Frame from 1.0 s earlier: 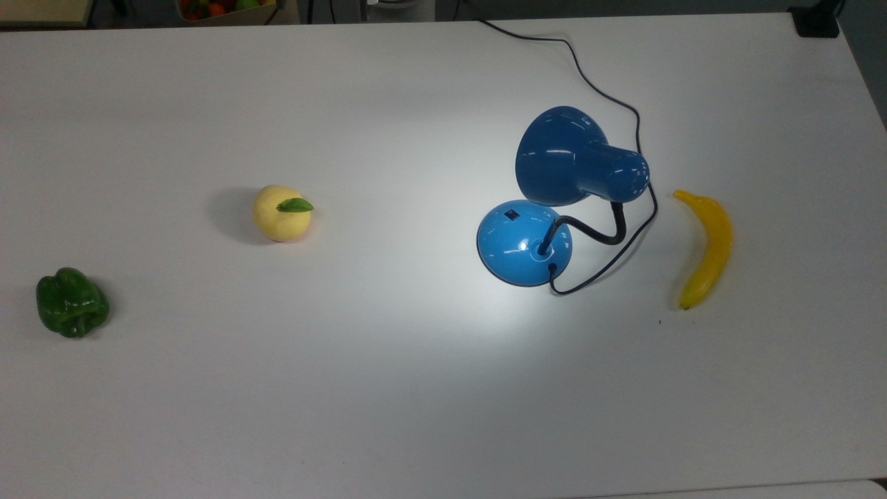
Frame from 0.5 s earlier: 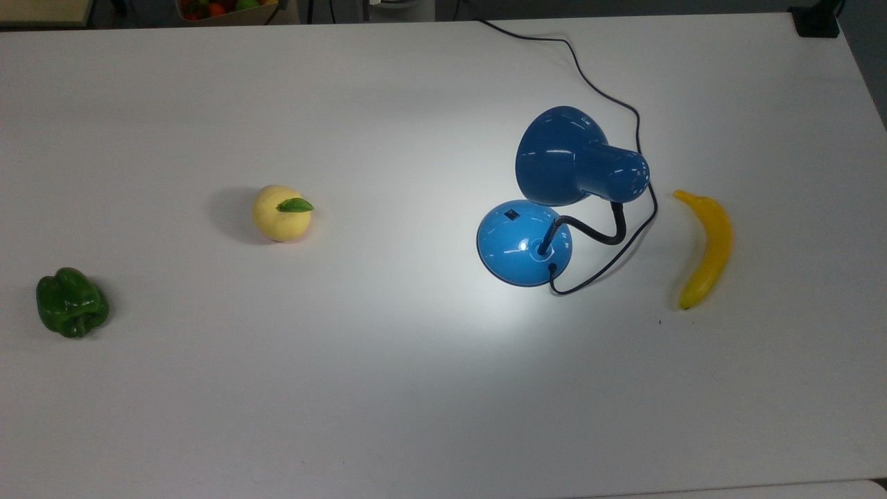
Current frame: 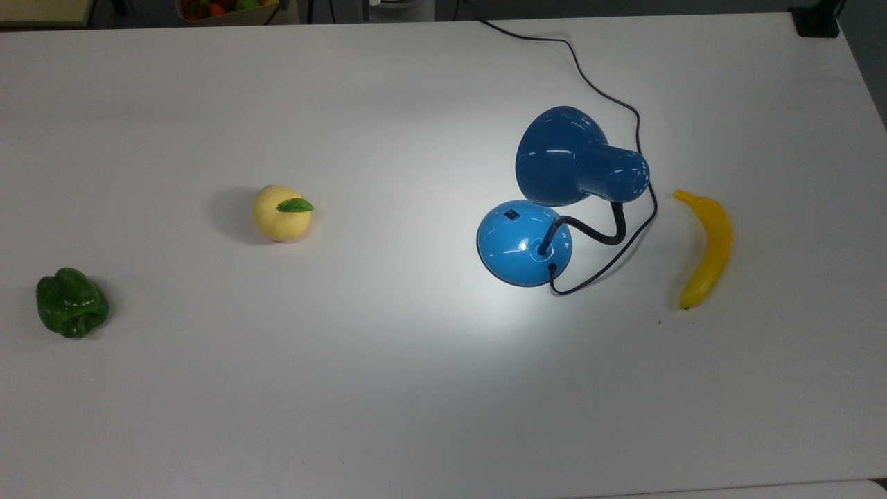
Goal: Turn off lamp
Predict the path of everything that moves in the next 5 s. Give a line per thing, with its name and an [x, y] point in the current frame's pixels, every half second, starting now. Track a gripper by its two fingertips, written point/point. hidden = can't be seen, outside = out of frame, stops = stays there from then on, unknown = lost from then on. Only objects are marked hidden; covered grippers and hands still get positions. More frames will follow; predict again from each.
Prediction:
gripper: [296, 8]/[367, 18] [317, 18]/[347, 22] [335, 23]/[335, 23] [403, 90]/[404, 90] [456, 146]/[457, 145] [470, 181]/[470, 181] [503, 207]/[503, 206] [505, 212]/[506, 212] [505, 213]/[505, 213] [493, 200]/[493, 200] [455, 146]/[456, 146]

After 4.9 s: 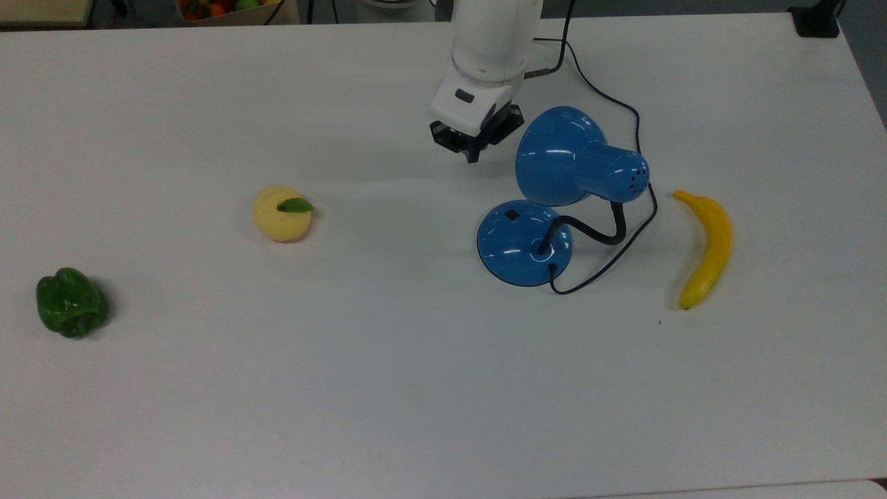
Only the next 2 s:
gripper: [470, 165]/[471, 164] [405, 104]/[406, 104] [364, 48]/[364, 48] [346, 26]/[355, 27] [316, 15]/[373, 23]

